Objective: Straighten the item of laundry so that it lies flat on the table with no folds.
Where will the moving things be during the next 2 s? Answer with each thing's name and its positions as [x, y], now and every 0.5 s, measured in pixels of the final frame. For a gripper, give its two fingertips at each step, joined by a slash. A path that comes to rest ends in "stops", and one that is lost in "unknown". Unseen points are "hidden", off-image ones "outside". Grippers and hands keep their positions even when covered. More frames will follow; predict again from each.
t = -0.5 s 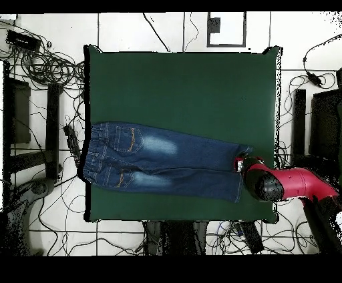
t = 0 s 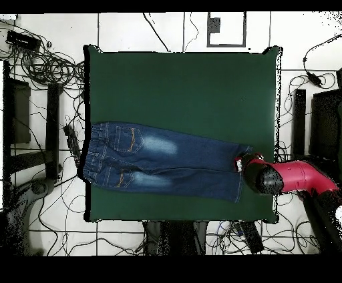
red robot gripper: [236, 160]/[237, 165] [236, 159]/[238, 164] [236, 158]/[238, 162] [237, 156]/[239, 160] [238, 153]/[240, 158]

